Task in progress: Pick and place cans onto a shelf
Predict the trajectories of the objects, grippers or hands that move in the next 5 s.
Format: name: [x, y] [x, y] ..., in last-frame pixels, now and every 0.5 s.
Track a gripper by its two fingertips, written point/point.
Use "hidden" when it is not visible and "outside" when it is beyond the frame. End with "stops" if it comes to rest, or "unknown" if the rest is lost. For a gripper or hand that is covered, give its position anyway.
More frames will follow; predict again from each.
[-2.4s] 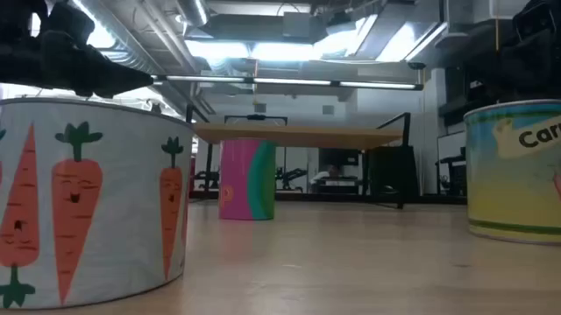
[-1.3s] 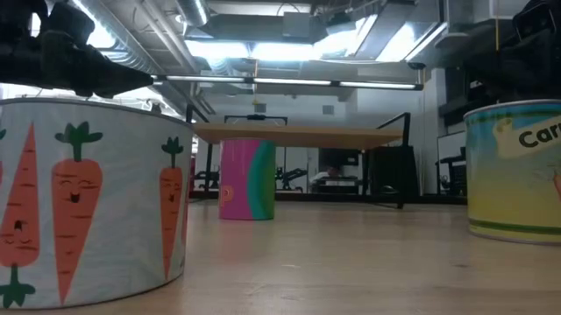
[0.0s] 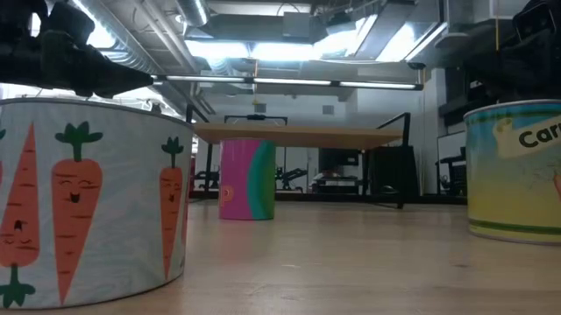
robot's left gripper: [153, 81]/[150, 79] [154, 66]/[153, 63] [154, 74]/[154, 66] [153, 77]/[155, 69] [154, 71]/[155, 63] [152, 53]/[153, 41] [167, 42]/[172, 33] [188, 52]/[196, 49] [181, 100]/[190, 100] [169, 135]/[177, 135] [149, 158]/[157, 160]

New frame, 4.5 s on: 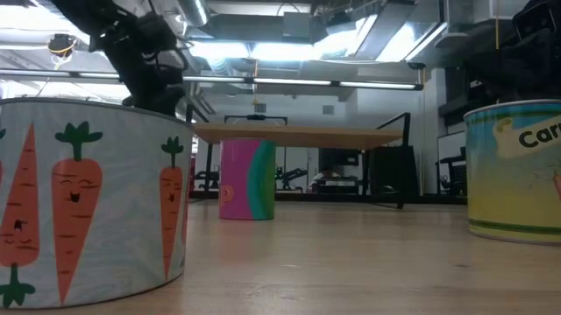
robot's left gripper: [169, 135]/[177, 135] [149, 158]/[157, 160] [136, 161]/[145, 165] [115, 161]/[124, 167] [113, 164]/[122, 170] [110, 174]/[118, 181] [111, 176]/[116, 180] [113, 178]/[113, 179] [114, 177]/[114, 177] [122, 160]/[122, 160] [127, 132]/[127, 132]

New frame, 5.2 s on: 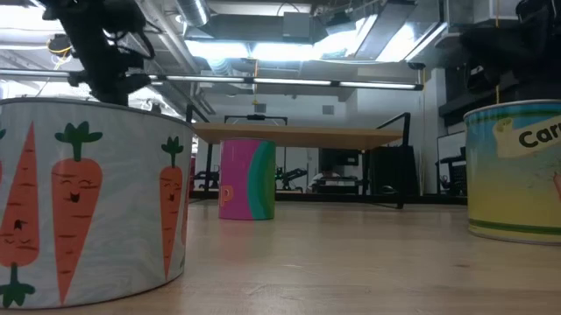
small orange and green can: hidden hidden [202, 36] [235, 35] [277, 43] [300, 63] [317, 87] [331, 106] stops
robot's left gripper: [127, 119]/[127, 119] [146, 83]/[146, 83] [183, 43]/[183, 43] [223, 46]/[223, 46] [265, 50]/[265, 50] [302, 58]/[302, 58] [316, 98]/[316, 98] [317, 105]/[317, 105] stops
robot's right gripper: [467, 34]/[462, 38] [453, 40]/[450, 43] [452, 41]/[449, 44] [452, 41]/[449, 44] [452, 41]/[449, 45] [452, 44]/[449, 48] [452, 45]/[449, 49] [448, 36]/[446, 40] [441, 40]/[440, 44] [444, 29]/[440, 43] [428, 8]/[429, 22]

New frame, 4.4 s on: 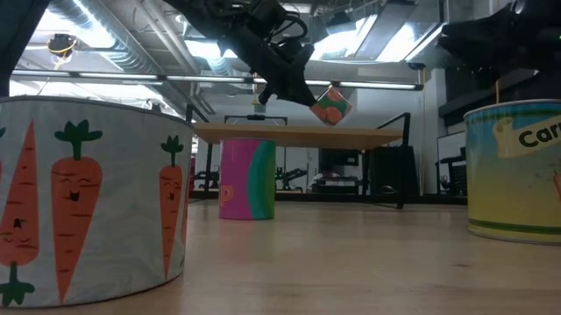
small orange and green can: [331, 106] [331, 106] [331, 106] [333, 93] [336, 78] [336, 53] [345, 53] [338, 98] [330, 111] [324, 117] [325, 120]
robot's left gripper: [316, 105]/[316, 105] [316, 105]/[316, 105] [316, 105]/[316, 105] [315, 105]/[315, 105] [321, 87]/[321, 87] [320, 50]/[320, 50] [331, 55]/[331, 55] [326, 96]/[326, 96] [318, 109]/[318, 109] [313, 113]/[314, 112] [317, 110]/[319, 109]
robot's right gripper: [444, 30]/[441, 41] [437, 4]/[435, 21] [400, 27]/[409, 34] [377, 56]/[386, 61] [370, 61]/[378, 65] [377, 44]/[386, 48] [379, 43]/[388, 45] [378, 68]/[387, 69] [364, 97]/[372, 96] [362, 103]/[370, 101] [362, 103]/[370, 101]

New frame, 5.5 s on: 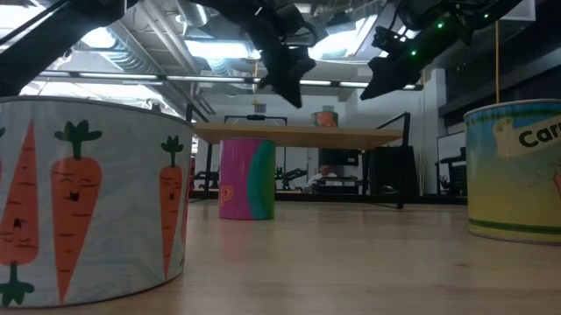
small orange and green can: [325, 120] [325, 120] [334, 120] [347, 120] [352, 120] stops
robot's left gripper: [301, 108]/[301, 108] [291, 127]/[291, 127] [319, 121]/[320, 121] [345, 113]/[345, 113] [337, 87]/[338, 87] [299, 44]/[299, 44] [288, 26]/[288, 26] [289, 23]/[289, 23] [289, 22]/[289, 22] [262, 17]/[262, 15] [198, 59]/[203, 45]
robot's right gripper: [363, 100]/[371, 99] [384, 74]/[392, 74] [387, 71]/[395, 72] [387, 72]/[395, 73] [380, 64]/[385, 68] [368, 73]/[369, 80] [347, 105]/[349, 110] [348, 123]/[354, 123] [346, 117]/[353, 118] [357, 58]/[355, 66] [368, 31]/[362, 42]

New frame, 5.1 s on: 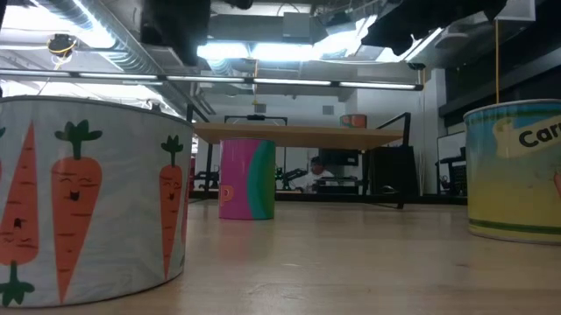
white can with cartoon carrots: [89, 201] [89, 201] [89, 201] [84, 200] [77, 198] [87, 199] [142, 167] [335, 36] [362, 30] [335, 74] [316, 109]
robot's left gripper: [191, 65]/[198, 47] [132, 83]/[139, 60] [109, 71]/[114, 41] [108, 127]/[114, 105] [102, 163]/[108, 148] [115, 157]/[117, 153] [158, 141]/[159, 140] outside [356, 17]/[356, 17] [312, 74]/[312, 74] [305, 104]/[306, 103]
robot's right gripper: [369, 31]/[362, 42] [378, 29]/[368, 43] [379, 27]/[368, 40] [379, 28]/[368, 41] [380, 29]/[369, 42] [380, 29]/[369, 43] [382, 26]/[371, 40] [393, 10]/[388, 21] [399, 23]/[397, 30] [399, 22]/[396, 30] [396, 27]/[394, 33]

